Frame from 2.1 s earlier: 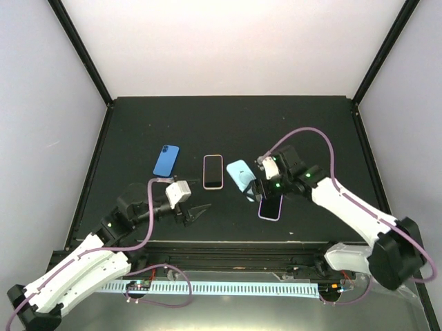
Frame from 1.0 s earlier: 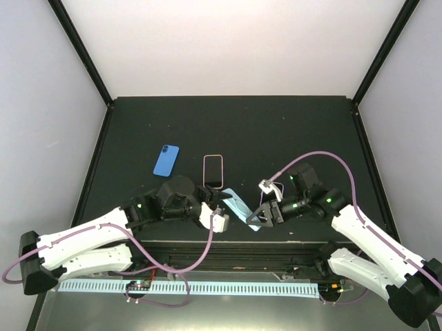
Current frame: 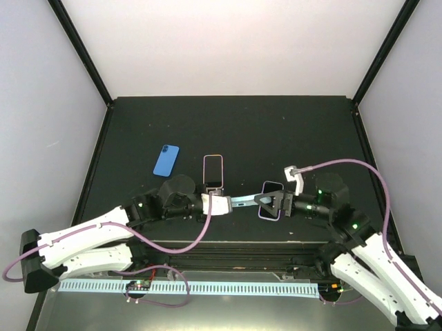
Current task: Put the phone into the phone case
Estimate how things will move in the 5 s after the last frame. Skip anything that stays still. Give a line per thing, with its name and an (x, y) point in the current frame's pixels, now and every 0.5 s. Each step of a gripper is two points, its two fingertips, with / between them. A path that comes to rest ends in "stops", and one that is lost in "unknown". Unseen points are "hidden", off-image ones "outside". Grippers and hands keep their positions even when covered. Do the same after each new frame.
light blue phone case: (249, 201) (248, 197) (244, 200) (237, 206) stops
left gripper: (239, 205)/(239, 199) (238, 202)/(235, 206) (236, 205)/(233, 209) (231, 211)/(228, 214) (231, 202)/(228, 209) (211, 167)/(209, 176) (194, 160)/(189, 170) (179, 157)/(160, 162) (178, 159)/(157, 161) (177, 160)/(157, 160) (175, 161)/(157, 159)
right gripper: (255, 199)/(257, 203) (270, 188)/(276, 199) (270, 189)/(276, 201) (271, 190)/(277, 202) (271, 191)/(277, 203) (271, 191)/(277, 203) (271, 192)/(277, 204) stops

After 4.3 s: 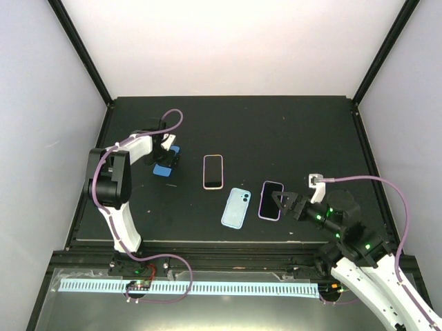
blue phone: (166, 161) (166, 161) (166, 160) (166, 160) (171, 165) (171, 168) (171, 168) (171, 168) (175, 172) (181, 174) (195, 178)
left gripper: (178, 159)/(157, 161) (175, 161)/(157, 159) (175, 161)/(157, 159) (174, 162)/(157, 159) (180, 170)/(163, 166) (183, 162)/(166, 162) (182, 164)/(163, 164) (180, 167)/(162, 165) (184, 171)/(167, 169) (190, 172)/(180, 175) (201, 178)/(196, 182)
right gripper: (272, 193)/(278, 205) (273, 194)/(279, 205) (275, 195)/(280, 207) (276, 197)/(281, 208) (275, 198)/(281, 209) (274, 198)/(279, 209) (275, 199)/(280, 210) (275, 199)/(281, 210) (276, 199)/(281, 210) (270, 200)/(275, 209) (261, 198)/(267, 206)

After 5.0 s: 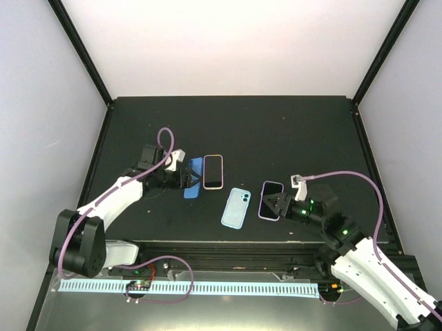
blue phone: (193, 178) (211, 184) (218, 187) (223, 190) (234, 197) (242, 204) stops
left gripper: (200, 178)/(195, 181) (217, 184)/(212, 187) (223, 187)/(219, 189) (227, 188)/(222, 191) (228, 189)/(226, 193) (229, 201)/(226, 204) (232, 213)/(229, 216) (233, 216)/(230, 218) stops
right gripper: (263, 198)/(269, 206) (238, 205)/(243, 209) (221, 201)/(226, 207) (223, 201)/(227, 205) (237, 208)/(239, 205) (241, 211)/(244, 210) (243, 213)/(247, 213) stops

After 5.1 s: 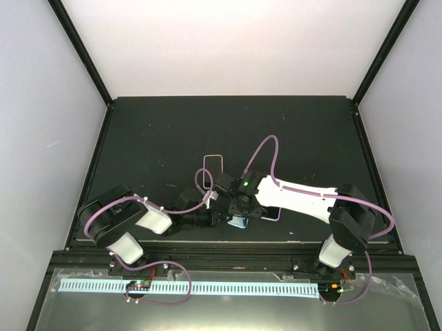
light blue phone case: (240, 208) (240, 207) (241, 207) (241, 206) (240, 204) (240, 204) (240, 204) (239, 204) (231, 201) stops
blue phone: (244, 205) (243, 205) (242, 205) (241, 204) (240, 204) (240, 203) (240, 203) (239, 203) (231, 201) stops
left gripper: (233, 217)/(230, 219) (233, 217)/(231, 219) (233, 218)/(230, 220) (229, 218)/(226, 221) (220, 217)/(218, 221) (223, 211)/(221, 215) (231, 203)/(228, 207) (228, 201)/(225, 205) (225, 202)/(222, 205) (224, 203)/(221, 206) (220, 204)/(217, 206)
right gripper: (240, 212)/(246, 213) (238, 212)/(245, 213) (236, 212)/(244, 214) (236, 211)/(244, 213) (236, 208)/(245, 210) (241, 202)/(248, 205) (248, 197)/(250, 201) (247, 196)/(249, 200) (244, 194)/(247, 198) (239, 197)/(243, 201) (236, 197)/(240, 202)

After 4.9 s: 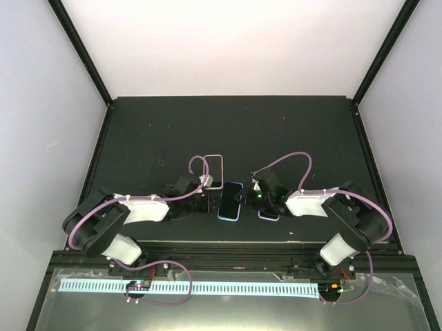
light blue phone case: (231, 201) (230, 201) (229, 199) (228, 199) (226, 200) (224, 194) (224, 198) (220, 202) (217, 202) (217, 199) (218, 194)
blue phone: (231, 201) (230, 200) (229, 199) (228, 198) (226, 199) (224, 193) (224, 198) (220, 202) (217, 202) (217, 199) (218, 194)
left gripper: (220, 203)/(218, 206) (219, 204)/(217, 207) (218, 205)/(217, 208) (221, 205)/(219, 208) (222, 205)/(218, 208) (208, 189)/(210, 186) (205, 188)/(207, 182) (205, 187)/(204, 183) (203, 185)/(202, 186) (203, 187)/(203, 189) (206, 189)/(205, 192)
right gripper: (236, 197)/(240, 202) (235, 196)/(240, 201) (232, 195)/(237, 200) (232, 196)/(236, 200) (231, 197)/(234, 200) (230, 193)/(232, 195) (232, 197)/(233, 199) (228, 200)/(230, 202) (224, 200)/(227, 202) (225, 197)/(227, 199) (226, 193)/(228, 195)

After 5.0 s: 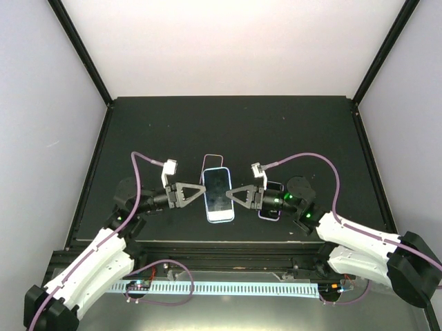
light blue phone case: (218, 195) (220, 184) (220, 185) (222, 179) (224, 178) (228, 179) (227, 189) (226, 197) (227, 200) (232, 192) (239, 181)
blue phone: (218, 194) (220, 184) (220, 185) (222, 179) (224, 178) (228, 179) (227, 189) (226, 197) (227, 200) (232, 192) (238, 181)
left gripper: (206, 189)/(205, 191) (212, 197)/(211, 199) (213, 197)/(211, 199) (216, 199)/(213, 197) (216, 197)/(214, 198) (214, 192)/(213, 189) (213, 187)/(216, 182) (211, 186)/(215, 181) (214, 185)/(215, 184) (213, 186)/(211, 184) (210, 188)/(200, 181)
right gripper: (226, 194)/(228, 196) (228, 184)/(230, 186) (228, 184)/(230, 187) (230, 179)/(231, 182) (231, 178)/(232, 181) (235, 179)/(237, 183) (234, 188)/(235, 191) (233, 195)/(235, 197) (234, 198)/(236, 200) (237, 191)/(240, 194) (245, 179)/(248, 183)

